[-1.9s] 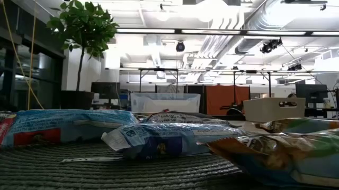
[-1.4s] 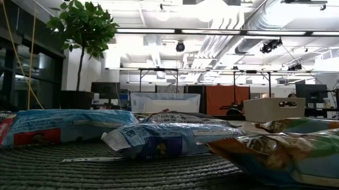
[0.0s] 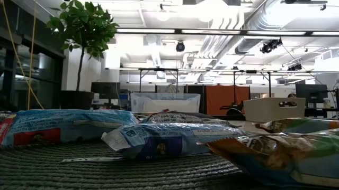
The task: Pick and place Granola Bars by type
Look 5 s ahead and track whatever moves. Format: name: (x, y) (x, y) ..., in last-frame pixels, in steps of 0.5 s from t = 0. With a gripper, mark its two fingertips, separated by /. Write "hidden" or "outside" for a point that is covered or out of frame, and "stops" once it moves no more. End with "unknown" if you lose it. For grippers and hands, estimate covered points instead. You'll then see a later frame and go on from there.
robot's right gripper: outside outside outside (244, 1)/(240, 10) (254, 27)/(251, 33) (302, 54)/(297, 59) (333, 85)/(323, 90) (338, 109)/(321, 115) (318, 112)/(299, 115) (325, 130)/(302, 129) (327, 144)/(305, 139)

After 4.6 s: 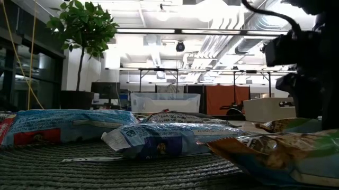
orange-ended granola bar: (303, 126) (303, 126) (302, 125) (291, 111) (248, 65) (225, 30) (247, 58) (263, 83) (265, 93) (268, 102) (269, 107)
robot's right gripper: (327, 137)/(303, 134) (326, 144)/(307, 140) (321, 143)/(311, 141) (313, 131)/(309, 131) (234, 65)/(235, 70) (219, 33)/(221, 36) (246, 64)/(250, 65) (261, 88)/(265, 88) (260, 105)/(264, 105) (259, 106)/(263, 106) (256, 106)/(267, 105)

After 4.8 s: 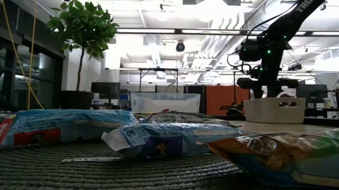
robot's right gripper: (258, 107)/(265, 107) (249, 89)/(260, 91) (225, 32)/(229, 43) outside/(225, 14) outside outside outside outside outside/(320, 80) outside/(315, 96) outside/(310, 97)

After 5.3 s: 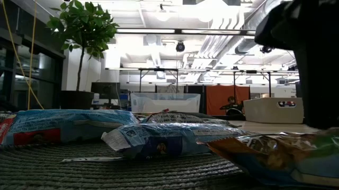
orange-ended granola bar: (291, 158) (291, 158) (291, 159) (292, 158) (286, 124) (260, 4) hidden hidden hidden hidden hidden
robot's right gripper: outside/(322, 129) outside/(316, 145) outside outside outside outside outside outside outside outside outside

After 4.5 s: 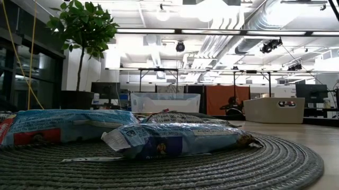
orange-ended granola bar: hidden hidden hidden (257, 79) (267, 88) (266, 95) hidden hidden hidden hidden hidden
robot's right gripper: outside outside (227, 61)/(228, 61) (261, 81)/(262, 80) (266, 93)/(267, 93) (265, 100)/(267, 100) (263, 100)/(271, 100) (231, 78)/(238, 80) (202, 42)/(206, 50) (203, 2)/(207, 18) outside/(174, 20)

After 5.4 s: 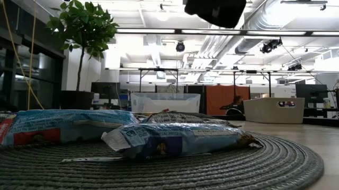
blue granola bar with purple logo: (179, 140) (179, 140) (179, 140) (179, 140) (179, 140) (179, 139) (177, 138) (163, 128) (109, 88) (85, 31) (131, 66)
orange and blue granola bar with printed back: (186, 123) (186, 123) (186, 123) (186, 123) (186, 123) (186, 123) (183, 123) (170, 123) (133, 120) (136, 125) (136, 125)
blue granola bar with red logo: (66, 127) (66, 127) (66, 127) (66, 127) (66, 127) (66, 127) (64, 127) (57, 126) (40, 125) stops
robot's right gripper: outside/(190, 9) (252, 51)/(231, 66) (243, 52)/(215, 68) (228, 85)/(204, 95) (218, 122)/(198, 122) (217, 153)/(196, 145) (212, 158)/(198, 151) (182, 144)/(181, 143) (115, 95)/(117, 97) (93, 40)/(95, 42) (138, 68)/(139, 68)

